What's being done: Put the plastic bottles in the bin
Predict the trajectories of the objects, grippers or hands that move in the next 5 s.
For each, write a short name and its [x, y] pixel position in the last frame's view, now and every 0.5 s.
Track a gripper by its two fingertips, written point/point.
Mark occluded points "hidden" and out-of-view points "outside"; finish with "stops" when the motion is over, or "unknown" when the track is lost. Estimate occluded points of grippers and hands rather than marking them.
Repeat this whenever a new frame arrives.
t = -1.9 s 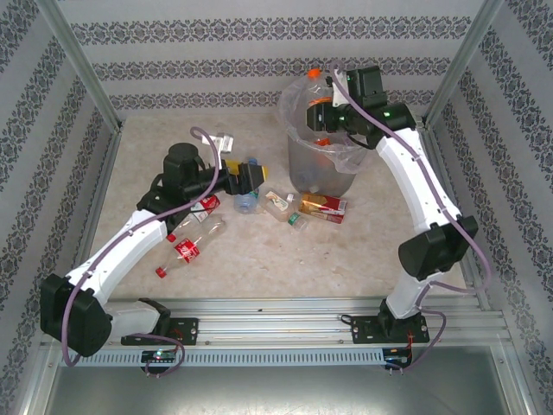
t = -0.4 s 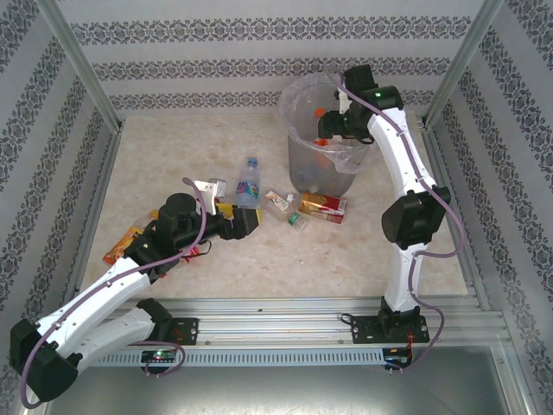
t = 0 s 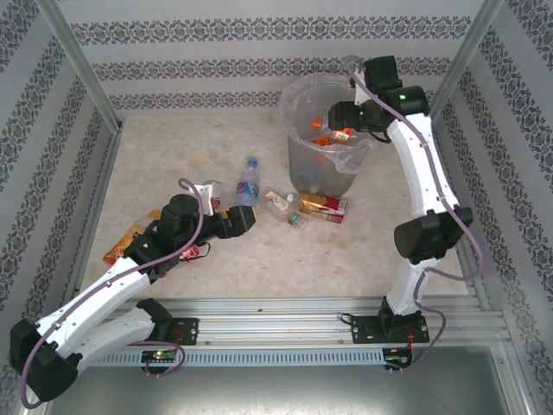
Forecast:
small clear bottle with green band: [283, 209] [283, 209] [283, 209] [283, 209] [283, 209] [283, 210] [283, 210] [280, 205] [280, 190] [292, 157] [322, 105]
robot's left gripper: [232, 213]/[255, 212] [231, 210]/[253, 209] [229, 216]/[252, 222] [220, 216]/[243, 224] [222, 220]/[244, 227] [222, 220]/[245, 227] [223, 219]/[246, 226] [224, 220]/[246, 227] [228, 211]/[247, 217] [233, 192]/[252, 199] [240, 180]/[259, 189]
robot's right gripper: [335, 122]/[361, 123] [340, 150]/[368, 148] [304, 207]/[326, 198] [279, 217]/[298, 208] [270, 210]/[288, 200] [271, 210]/[288, 199] [270, 216]/[288, 204] [270, 211]/[282, 202] [269, 192]/[283, 185] [284, 146]/[300, 140] [322, 91]/[339, 90]

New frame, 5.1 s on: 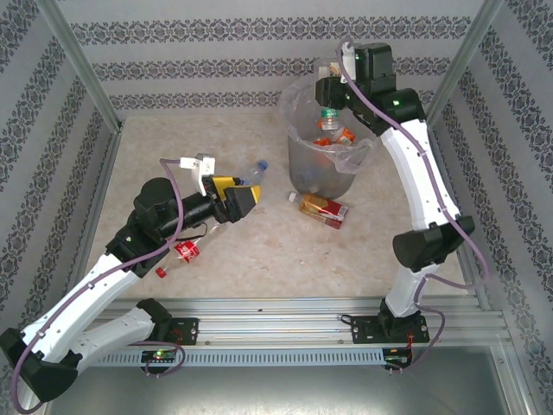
small clear bottle with green band: [327, 95] [320, 117] [315, 132] [311, 137] [308, 140] stops
amber tea bottle with white cap: [321, 209] [321, 209] [321, 209] [321, 209] [321, 209] [321, 209] [321, 209] [320, 206] [318, 209] [314, 209] [309, 209]
robot's left gripper: [240, 180]/[259, 189] [241, 184]/[260, 192] [240, 185]/[260, 193] [237, 197]/[258, 207] [235, 203]/[257, 213] [235, 203]/[257, 213] [239, 204]/[261, 214] stops
robot's right gripper: [321, 89]/[338, 88] [309, 112]/[325, 109] [308, 120]/[331, 115] [314, 133]/[341, 123] [319, 195]/[350, 185] [316, 212]/[345, 205] [315, 213]/[343, 207] [316, 210]/[343, 202] [316, 209]/[344, 201] [306, 215]/[332, 205] [302, 223]/[327, 212]

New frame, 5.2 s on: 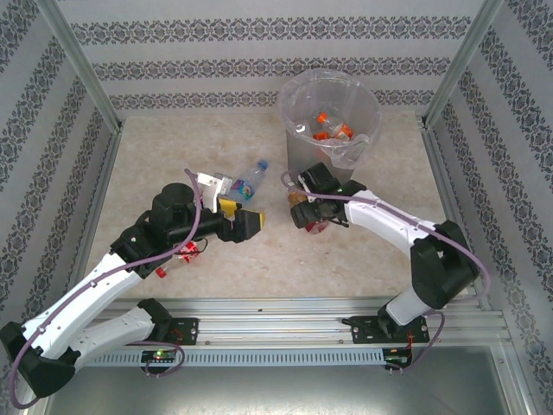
amber tea bottle with white cap: [307, 209] [306, 209] [304, 209] [303, 203] [297, 173] [312, 113] [317, 86] [319, 115] [324, 126] stops
robot's left gripper: [243, 206]/[264, 217] [241, 206]/[263, 216] [241, 208]/[263, 218] [240, 208]/[262, 218] [236, 199]/[256, 211] [234, 176]/[254, 190] [234, 179]/[257, 193] [225, 186]/[250, 199] [227, 194]/[254, 208] [225, 195]/[255, 207] [226, 192]/[257, 202]
robot's right gripper: [300, 217]/[325, 207] [297, 219]/[321, 207] [298, 221]/[320, 207] [299, 217]/[316, 206] [292, 191]/[311, 182] [302, 131]/[324, 125] [310, 101]/[332, 98] [313, 128]/[337, 124] [320, 118]/[352, 113] [327, 160]/[358, 156] [318, 218]/[341, 216]

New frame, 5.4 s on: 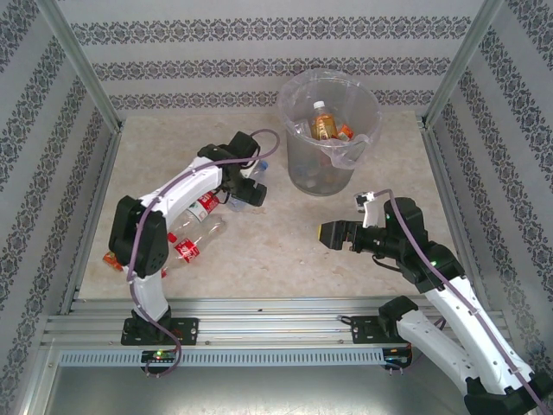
water bottle with blue cap: [246, 185] [247, 186] [248, 185] [250, 182] [267, 193] [291, 208] [304, 210] [325, 188] [357, 136] [355, 122] [353, 108]
robot's left gripper: [229, 189]/[256, 199] [231, 186]/[254, 198] [234, 191]/[253, 201] [237, 195]/[252, 201] [255, 212]/[267, 215] [288, 230]/[297, 235] [291, 228]/[304, 236] [282, 212]/[298, 224] [269, 198]/[286, 211] [255, 190]/[273, 205] [246, 195]/[266, 209]
robot's right gripper: [318, 230]/[339, 230] [319, 230]/[340, 231] [321, 230]/[344, 231] [323, 225]/[345, 228] [305, 212]/[322, 218] [287, 207]/[304, 213] [289, 204]/[300, 208] [312, 183]/[327, 184] [348, 124]/[371, 124] [353, 85]/[376, 84] [345, 91]/[366, 88]

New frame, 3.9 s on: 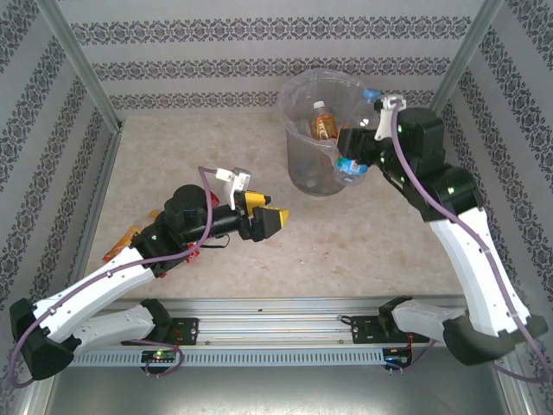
water bottle with blue cap: [358, 139] [355, 125] [353, 111] [351, 105] [348, 114] stops
clear cola bottle with red cap: [193, 245] [193, 245] [193, 245] [193, 245] [193, 245] [193, 245] [193, 245] [193, 245] [193, 245] [197, 249] [203, 254]
robot's left gripper: [271, 199]/[288, 213] [257, 190]/[275, 205] [247, 194]/[268, 208] [242, 197]/[263, 210] [236, 203]/[259, 216] [209, 219]/[239, 230] [189, 238]/[223, 245] [184, 243]/[217, 244] [185, 240]/[217, 246] [185, 242]/[215, 250] [190, 252]/[216, 256]
robot's right gripper: [344, 133]/[367, 133] [353, 91]/[377, 90] [345, 86]/[367, 83] [340, 99]/[367, 95] [338, 102]/[368, 98] [331, 127]/[362, 125] [316, 202]/[338, 198] [314, 228]/[332, 226] [319, 233]/[336, 232] stops

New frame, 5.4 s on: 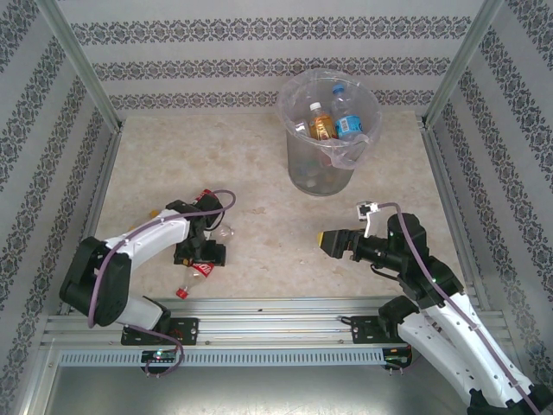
clear cola bottle with red cap: [207, 259] [214, 263] [222, 264] [263, 240] [290, 237] [303, 226] [316, 216] [334, 191] [352, 119] [338, 80] [325, 78]
robot's left gripper: [190, 263]/[217, 265] [200, 268]/[226, 270] [216, 269]/[233, 271] [260, 246]/[273, 248] [291, 242]/[298, 245] [303, 239]/[309, 243] [306, 237]/[313, 242] [280, 208]/[293, 222] [251, 203]/[272, 219] [240, 209]/[263, 225] [234, 212]/[259, 228]
robot's right gripper: [318, 236]/[336, 235] [317, 235]/[335, 235] [316, 234]/[334, 235] [302, 223]/[317, 229] [287, 215]/[300, 219] [288, 210]/[298, 211] [293, 210]/[301, 210] [327, 171]/[338, 171] [349, 92]/[365, 93] [332, 55]/[348, 55] [311, 62]/[326, 60]

